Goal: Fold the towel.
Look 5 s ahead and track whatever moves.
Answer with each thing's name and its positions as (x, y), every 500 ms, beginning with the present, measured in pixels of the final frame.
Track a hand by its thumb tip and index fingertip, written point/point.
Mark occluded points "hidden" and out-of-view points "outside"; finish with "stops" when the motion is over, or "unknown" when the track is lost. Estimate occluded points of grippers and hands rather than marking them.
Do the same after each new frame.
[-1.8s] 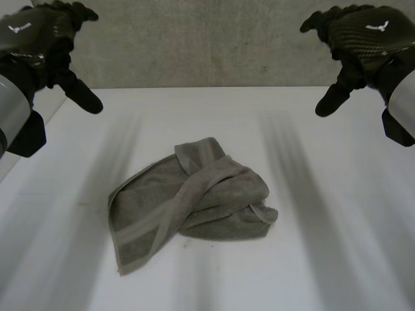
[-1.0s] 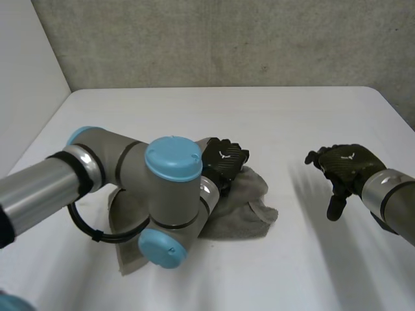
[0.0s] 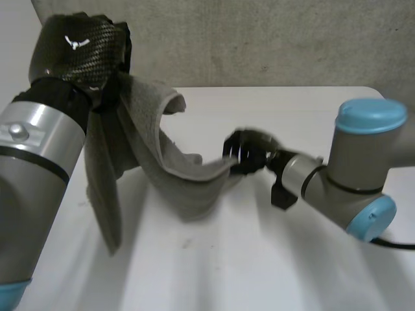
gray towel: (152, 159) (202, 133) (210, 200) (210, 200) (210, 200) (210, 200) (210, 200) (210, 200) (210, 200) (211, 191) (198, 190)
left robot hand: (121, 83)/(126, 70) (132, 89)/(139, 76) (139, 251)/(157, 185) (182, 211)/(207, 154) (200, 204)/(221, 174) (207, 199)/(224, 186) (193, 182)/(209, 169) (175, 178)/(199, 153) (200, 202)/(215, 194) (189, 163)/(205, 147) (120, 172)/(129, 159)
right robot hand: (233, 170)/(226, 159) (291, 73)/(284, 57) (292, 217)/(274, 201) (290, 222)/(273, 204) (290, 224)/(273, 206) (290, 226)/(274, 208) (290, 221)/(275, 204) (289, 211)/(274, 196) (289, 220)/(274, 205) (290, 213)/(276, 200) (292, 203)/(280, 191)

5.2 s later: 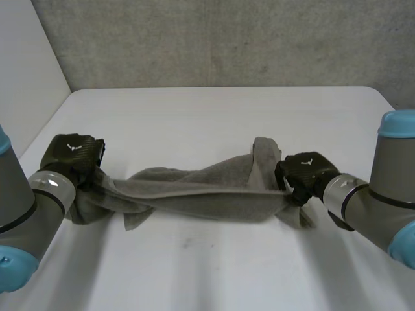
gray towel: (193, 190) (189, 190) (185, 187) (190, 171) (197, 152) (198, 97) (207, 162) (202, 167) (201, 167) (200, 167) (200, 164)
left robot hand: (93, 176)/(99, 163) (82, 173)/(89, 159) (79, 167)/(86, 155) (89, 132)/(96, 121) (102, 89)/(110, 79) (106, 119)/(112, 107) (108, 190)/(115, 176) (85, 168)/(91, 155) (86, 172)/(93, 159) (88, 175)/(94, 161) (89, 176)/(95, 163)
right robot hand: (292, 200)/(281, 188) (281, 221)/(270, 196) (276, 199)/(266, 182) (291, 146)/(282, 132) (311, 87)/(303, 75) (320, 115)/(308, 106) (316, 199)/(307, 187) (316, 209)/(309, 182) (308, 220)/(292, 189) (305, 209)/(294, 183) (305, 189)/(296, 178)

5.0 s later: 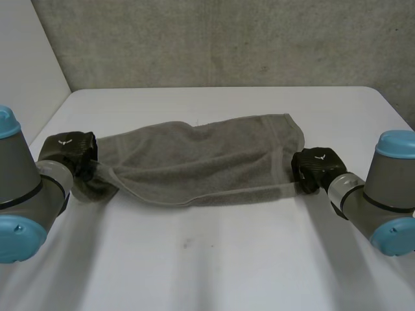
gray towel: (200, 164) (201, 168) (200, 167) (198, 163) (209, 151) (216, 140) (218, 113) (219, 115) (220, 143) (222, 172) (221, 169)
left robot hand: (89, 176)/(95, 163) (93, 182)/(99, 168) (93, 182)/(99, 168) (95, 185)/(101, 171) (80, 143)/(90, 129) (98, 101)/(106, 88) (116, 101)/(122, 89) (116, 142)/(125, 120) (114, 190)/(129, 151) (112, 238)/(133, 183) (104, 222)/(119, 187)
right robot hand: (305, 189)/(296, 178) (303, 208)/(292, 193) (303, 202)/(293, 186) (305, 177)/(296, 163) (368, 120)/(355, 110) (372, 88)/(360, 79) (352, 97)/(341, 90) (347, 129)/(336, 121) (346, 166)/(334, 155) (344, 202)/(333, 189) (342, 203)/(331, 190)

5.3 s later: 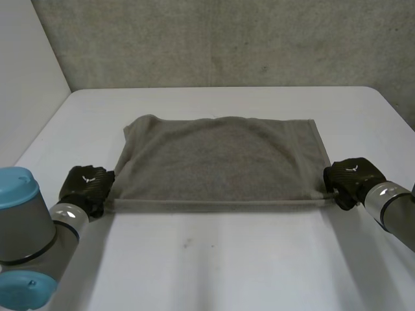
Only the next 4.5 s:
gray towel: (220, 167) (220, 169) (221, 157) (219, 171) (217, 84) (229, 138) (235, 177) (235, 179) (233, 176) (231, 173)
left robot hand: (99, 213)/(110, 190) (97, 217)/(108, 194) (79, 170)/(90, 148) (87, 165)/(101, 146) outside (118, 179)/(127, 163) (88, 229)/(110, 198) (94, 215)/(118, 178) (110, 183)/(132, 142) (126, 151)/(146, 106)
right robot hand: (341, 204)/(329, 190) (340, 205)/(328, 192) (359, 175)/(346, 164) (364, 168)/(350, 162) outside (337, 185)/(325, 175) (386, 195)/(370, 185) (387, 177)/(371, 155) (372, 152)/(359, 116) (356, 126)/(346, 76)

